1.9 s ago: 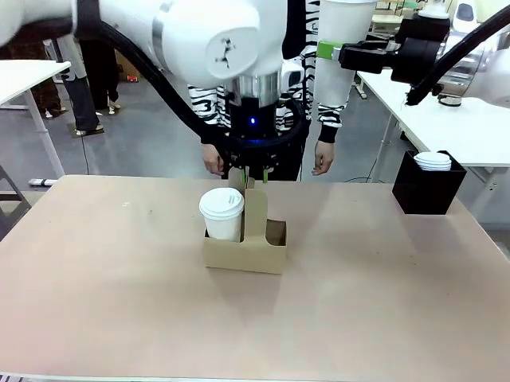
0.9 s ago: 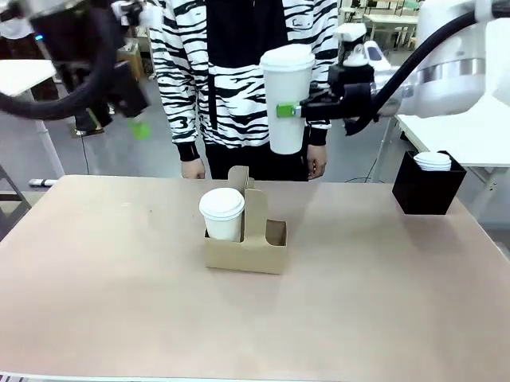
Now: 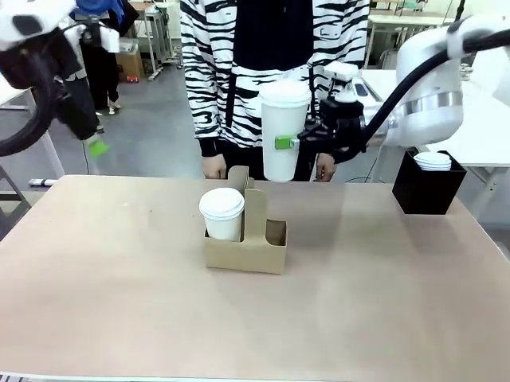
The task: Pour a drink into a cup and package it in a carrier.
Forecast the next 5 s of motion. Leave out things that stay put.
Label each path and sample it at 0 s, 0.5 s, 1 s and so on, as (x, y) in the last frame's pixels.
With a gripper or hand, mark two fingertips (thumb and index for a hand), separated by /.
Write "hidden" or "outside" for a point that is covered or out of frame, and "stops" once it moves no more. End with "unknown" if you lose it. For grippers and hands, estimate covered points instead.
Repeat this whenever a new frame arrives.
white lidded paper cup: (284, 130) (273, 162) (270, 177) (281, 188) (285, 184) (292, 170) (288, 186) (279, 197) (275, 205) (273, 214) (274, 220)
left gripper: (83, 129)/(103, 153) (86, 131)/(91, 169) stops
right gripper: (276, 142)/(276, 130) (266, 177)/(264, 162) (265, 193)/(262, 177) (277, 201)/(273, 186) (280, 200)/(277, 184) (287, 189)/(284, 174) (282, 204)/(278, 188) (273, 213)/(269, 197) (268, 220)/(265, 205) (269, 231)/(265, 214) (274, 235)/(265, 208)

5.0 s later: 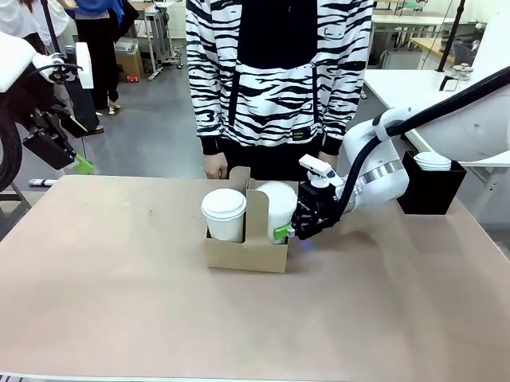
white lidded paper cup: (274, 220) (274, 222) (273, 223) (273, 223) (273, 223) (273, 223) (273, 223) (274, 223) (281, 211) (307, 154) (356, 105)
white lidded paper cup: (225, 224) (225, 224) (225, 224) (225, 224) (225, 224) (225, 224) (225, 224) (225, 224) (236, 212) (286, 161) (356, 112)
brown cardboard cup carrier: (247, 231) (247, 230) (247, 230) (247, 230) (247, 230) (247, 230) (247, 230) (248, 229) (256, 218) (295, 166) (356, 114)
right gripper: (274, 235)/(265, 208) (284, 226)/(270, 198) (300, 217)/(281, 190) (335, 199)/(329, 173) (362, 196)/(375, 175) (368, 198)/(386, 179) (369, 203)/(389, 183) stops
hand on the left: (225, 175)/(220, 181) (223, 175)/(219, 181) (222, 176)/(218, 181) (223, 176)/(218, 181) (222, 175)/(218, 181) (228, 159)/(226, 165) (235, 139)/(235, 145) (245, 146)/(243, 155) (263, 171)/(256, 187) (308, 115)/(304, 125) (372, 76)/(366, 83)
hand on the right: (321, 172)/(320, 179) outside (318, 173)/(317, 180) (319, 174)/(321, 181) (316, 175)/(318, 181) (316, 175)/(316, 181) (316, 174)/(315, 181) (315, 170)/(313, 176) (313, 162)/(311, 166) outside (314, 130)/(312, 135)

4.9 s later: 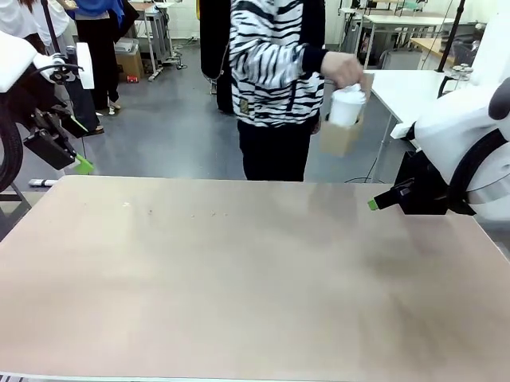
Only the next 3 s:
white lidded paper cup: (347, 111) (391, 80) (428, 80) (449, 90) (454, 92) stops
white lidded paper cup: (343, 119) (408, 86) (458, 83) hidden hidden hidden hidden
brown cardboard cup carrier: (345, 121) (398, 88) (441, 87) (462, 95) (467, 96) stops
hand on the left: (361, 82)/(355, 88) (417, 54)/(413, 60) (465, 55)/(461, 60) (485, 64)/(481, 70) (448, 87)/(447, 92) (397, 113)/(400, 115) (366, 129)/(371, 130)

